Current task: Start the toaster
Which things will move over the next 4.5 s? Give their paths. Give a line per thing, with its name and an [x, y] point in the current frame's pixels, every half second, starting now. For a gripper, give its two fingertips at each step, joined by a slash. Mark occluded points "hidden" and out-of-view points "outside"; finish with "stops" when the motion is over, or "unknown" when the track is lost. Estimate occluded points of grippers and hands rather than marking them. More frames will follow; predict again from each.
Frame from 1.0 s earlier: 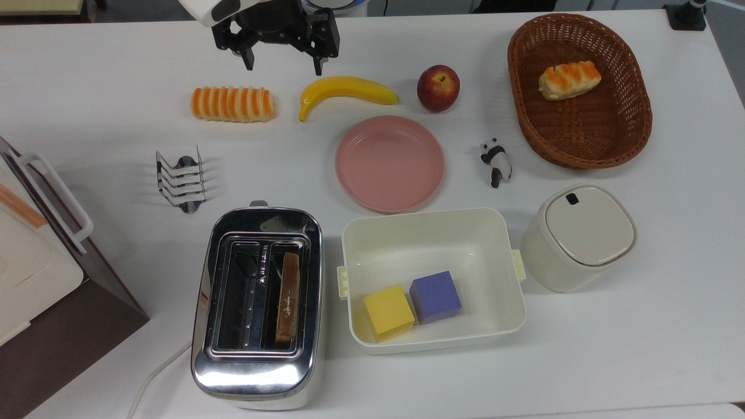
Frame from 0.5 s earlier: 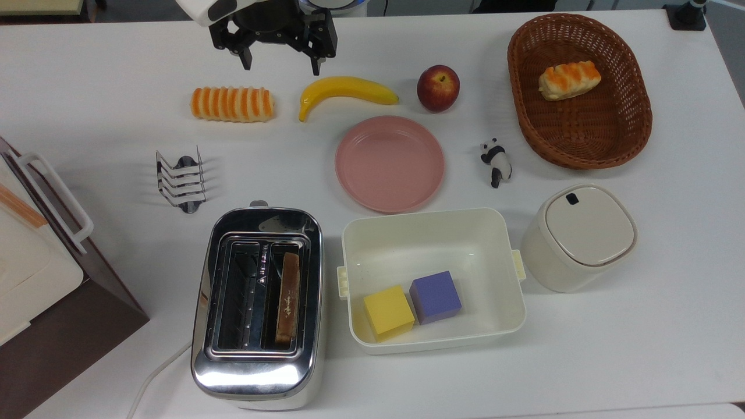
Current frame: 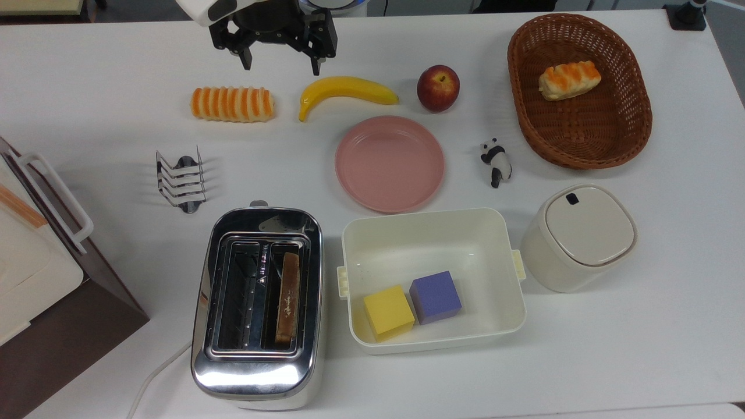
gripper: [252, 66]/[314, 71] [255, 77]/[311, 78] [276, 97]/[279, 97] [273, 111]/[274, 111] [263, 162]/[264, 162] [250, 211]/[251, 211] [255, 220]/[255, 220] [254, 215]/[254, 215] [267, 116]/[268, 115] [268, 98]/[315, 94]

